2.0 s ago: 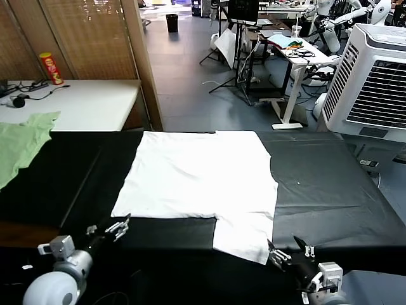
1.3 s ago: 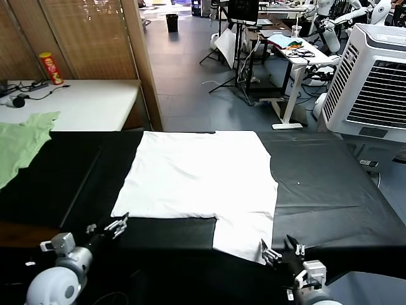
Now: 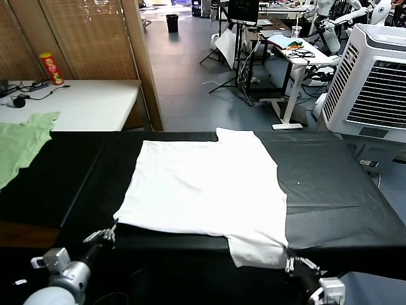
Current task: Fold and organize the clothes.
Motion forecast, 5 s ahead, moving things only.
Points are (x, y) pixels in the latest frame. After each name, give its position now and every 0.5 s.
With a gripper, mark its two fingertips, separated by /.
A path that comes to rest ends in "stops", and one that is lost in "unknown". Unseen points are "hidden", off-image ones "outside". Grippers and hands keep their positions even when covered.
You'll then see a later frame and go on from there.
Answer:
white T-shirt with logo: (210, 193) (208, 180) (205, 171) (205, 170) (205, 173) (204, 177) (205, 183) (206, 198) stops
robot's left gripper: (118, 220)/(120, 219) (121, 192)/(123, 191) (121, 180)/(123, 179) (110, 180)/(126, 178) (113, 197)/(133, 195) (122, 199)/(123, 199) (117, 214)/(119, 214) (114, 233)/(116, 233) (99, 236)/(125, 237) (114, 168)/(137, 167) (131, 158)/(150, 156)
robot's right gripper: (286, 224)/(284, 225) (281, 185)/(279, 185) (270, 172)/(267, 173) (283, 188)/(261, 193) (273, 200)/(263, 202) (274, 206)/(272, 206) (287, 229)/(285, 229) (295, 242)/(285, 244) (314, 201)/(287, 205) (292, 154)/(270, 156) (269, 152)/(250, 153)

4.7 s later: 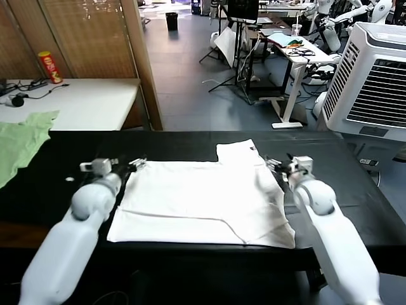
white T-shirt with logo: (204, 199) (204, 199) (203, 201) (202, 205) (201, 208) (198, 212) stops
robot's left gripper: (125, 156)/(146, 156) (130, 160)/(149, 159) (138, 163)/(143, 163) (134, 160)/(135, 160) (123, 171)/(125, 171) (111, 197)/(113, 197) (108, 217)/(110, 218) (98, 204)/(124, 204) (112, 196)/(133, 193) (122, 196)/(124, 196) (120, 189)/(122, 189)
robot's right gripper: (278, 151)/(258, 152) (266, 154)/(247, 155) (256, 153)/(251, 154) (263, 148)/(261, 148) (277, 178)/(275, 179) (274, 207)/(273, 208) (285, 199)/(269, 203) (285, 181)/(262, 184) (272, 182)/(256, 183) (262, 184)/(260, 184) (268, 181)/(264, 182)

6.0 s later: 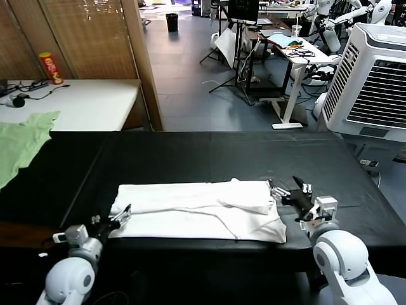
white T-shirt with logo: (199, 211) (198, 211) (191, 210) (182, 210) (172, 209) stops
robot's left gripper: (108, 208)/(131, 204) (121, 212)/(129, 211) (92, 200)/(95, 200) (86, 194)/(89, 195) (170, 198)/(172, 198) (199, 199)/(201, 199) (196, 205)/(215, 204) (154, 197)/(177, 194) (141, 194)/(163, 191) (134, 199)/(153, 194) (136, 204)/(147, 199)
robot's right gripper: (293, 176)/(268, 179) (296, 173)/(270, 176) (297, 174)/(271, 177) (296, 180)/(270, 182) (303, 187)/(276, 189) (298, 190)/(272, 191) (267, 186)/(244, 191) (214, 180)/(193, 190) (237, 173)/(215, 181) (256, 179)/(232, 186) (258, 183)/(234, 189)

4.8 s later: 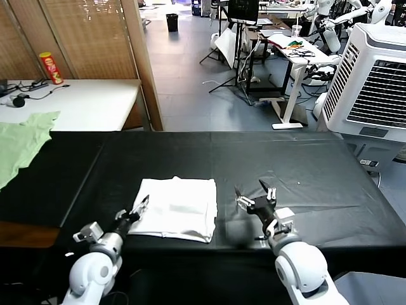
white T-shirt with logo: (174, 209) (166, 208) (115, 196) (90, 171) (151, 203) (155, 205) (160, 205) (188, 201) (195, 200) stops
robot's left gripper: (134, 203)/(151, 197) (136, 202)/(138, 201) (91, 186)/(93, 186) (76, 165)/(79, 165) (177, 196)/(180, 196) (184, 187)/(208, 195) (156, 179)/(182, 188) (137, 182)/(163, 187) (128, 199)/(155, 202) (124, 230)/(151, 233) (122, 232)/(149, 235)
robot's right gripper: (258, 182)/(234, 188) (259, 184)/(235, 191) (259, 186)/(235, 192) (257, 189)/(233, 196) (247, 199)/(224, 206) (227, 207)/(206, 212) (201, 208)/(188, 211) (227, 192)/(225, 192) (274, 198)/(249, 203) (307, 238)/(275, 241) (301, 250)/(270, 253)

